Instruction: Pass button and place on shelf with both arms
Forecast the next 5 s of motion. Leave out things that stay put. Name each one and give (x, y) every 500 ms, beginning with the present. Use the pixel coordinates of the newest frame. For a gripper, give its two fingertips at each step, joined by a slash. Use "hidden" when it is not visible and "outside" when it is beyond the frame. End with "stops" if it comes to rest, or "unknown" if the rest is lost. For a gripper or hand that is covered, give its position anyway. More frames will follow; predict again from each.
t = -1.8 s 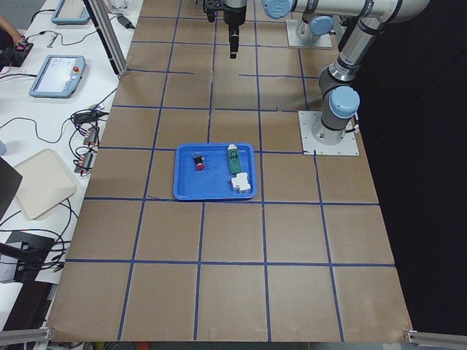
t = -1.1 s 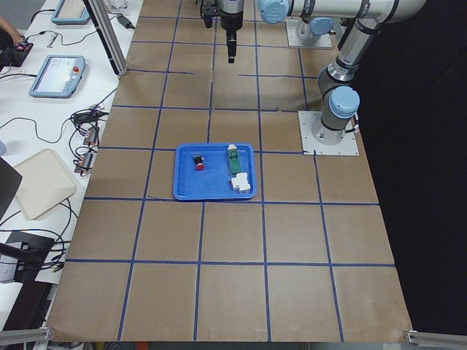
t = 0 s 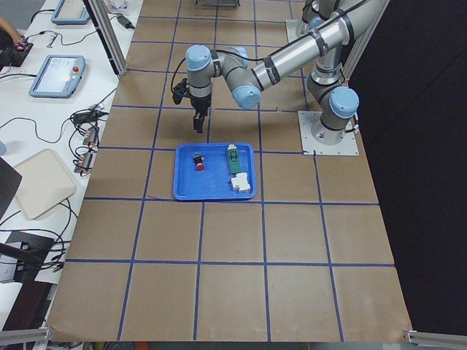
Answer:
red and black push button: (198, 162) (198, 162) (198, 162) (198, 162) (200, 163) (202, 143) (204, 122) (213, 80) (222, 50) (231, 28) (240, 5)
robot's left gripper: (202, 132)/(206, 117) (192, 157)/(206, 144) (191, 160)/(211, 157) (190, 163)/(210, 164) (195, 168)/(210, 168) (197, 164)/(206, 164) (200, 131)/(209, 132) (209, 85)/(218, 86) (220, 40)/(228, 41) (232, 15)/(240, 16) (235, 10)/(244, 11)

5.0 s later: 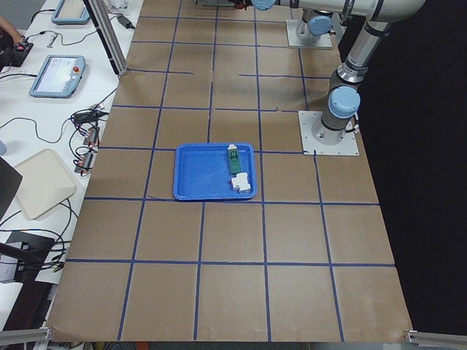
robot's left gripper: (235, 10)/(244, 11) (235, 8)/(244, 10) (235, 7)/(243, 8) (235, 5)/(244, 6) (237, 1)/(245, 3) (238, 0)/(246, 2) outside/(248, 1) outside/(249, 0) outside/(250, 0) outside/(253, 1) (233, 1)/(253, 4)

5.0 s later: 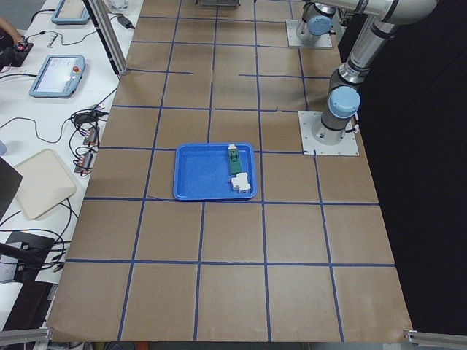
robot's left gripper: (232, 1)/(253, 4) (224, 27)/(244, 25) (221, 45)/(238, 40) (222, 52)/(236, 46) (228, 58)/(233, 47) (231, 60)/(232, 47) (219, 58)/(218, 43) (214, 56)/(213, 42) stops

